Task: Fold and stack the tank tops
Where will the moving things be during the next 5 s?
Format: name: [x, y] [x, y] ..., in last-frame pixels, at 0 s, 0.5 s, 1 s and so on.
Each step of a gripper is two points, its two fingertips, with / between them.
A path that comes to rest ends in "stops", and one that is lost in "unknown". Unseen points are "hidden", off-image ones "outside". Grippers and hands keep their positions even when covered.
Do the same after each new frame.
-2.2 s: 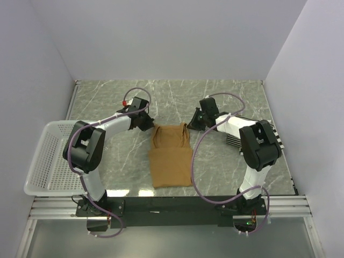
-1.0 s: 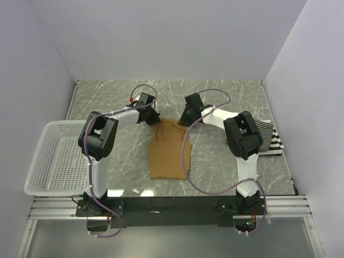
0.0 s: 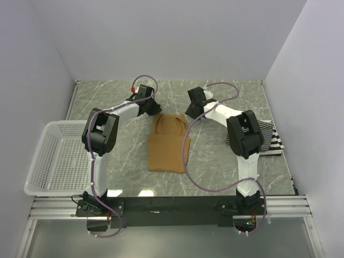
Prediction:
robot's left gripper: [160, 111]/[162, 110] [163, 109]/[164, 108] [170, 142]/[171, 141] [173, 154]/[174, 154] [173, 162]/[174, 162] [174, 161]/[175, 160] [168, 153]/[171, 151] [143, 168]/[151, 163] [144, 173]/[151, 167] [147, 172]/[152, 167] [149, 171]/[153, 167]
robot's right gripper: [189, 114]/[192, 116] [185, 113]/[189, 113] [179, 119]/[183, 118] [181, 119]/[181, 119] [183, 117]/[183, 117] [181, 118]/[186, 118] [179, 117]/[186, 117] [193, 153]/[199, 154] [188, 167]/[194, 169] [187, 170]/[192, 173] [182, 169]/[188, 172]

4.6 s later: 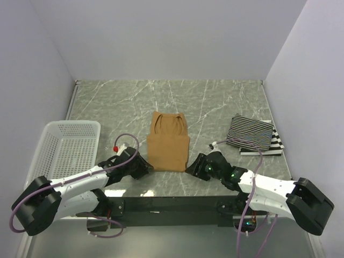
brown tank top: [168, 144] [168, 144] [168, 146] [169, 148] [171, 150] [169, 138] [171, 133] [171, 133] [171, 133] [171, 133] [177, 132]
robot's left gripper: [148, 172]/[152, 167] [149, 170]/[153, 167] [150, 169]/[151, 168] [151, 176]/[151, 176] [154, 163]/[154, 163] [155, 119]/[155, 119] [149, 114]/[153, 111] [161, 135]/[165, 133] [169, 139]/[172, 138] [170, 141]/[172, 140] [169, 136]/[173, 135]
robot's right gripper: [186, 171]/[191, 173] [182, 168]/[187, 171] [185, 167]/[185, 167] [186, 177]/[186, 177] [185, 170]/[185, 170] [189, 128]/[189, 128] [191, 124]/[199, 127] [185, 146]/[194, 152] [183, 138]/[192, 146] [180, 132]/[187, 138] [188, 135]/[188, 135]

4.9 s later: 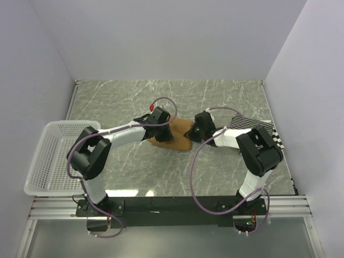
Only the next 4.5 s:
brown tank top: [172, 132] [193, 132] [213, 131] [222, 128] [228, 127] [239, 137] [239, 137] [242, 135] stops
robot's left gripper: [170, 139]/[173, 138] [163, 122]/[167, 121] [161, 132]/[164, 132] [162, 134]/[166, 133] [164, 135]/[167, 134] [166, 138]/[170, 137] [166, 138]/[170, 137] [151, 138]/[155, 136] [143, 142]/[148, 141] [142, 142]/[147, 140]
robot's right gripper: [186, 136]/[186, 136] [205, 131]/[205, 131] [224, 120]/[224, 120] [231, 117]/[231, 117] [238, 113]/[238, 113] [247, 128]/[264, 130] [238, 122]/[255, 126] [189, 132]/[206, 131] [199, 139]/[215, 140] [201, 140]/[217, 141]

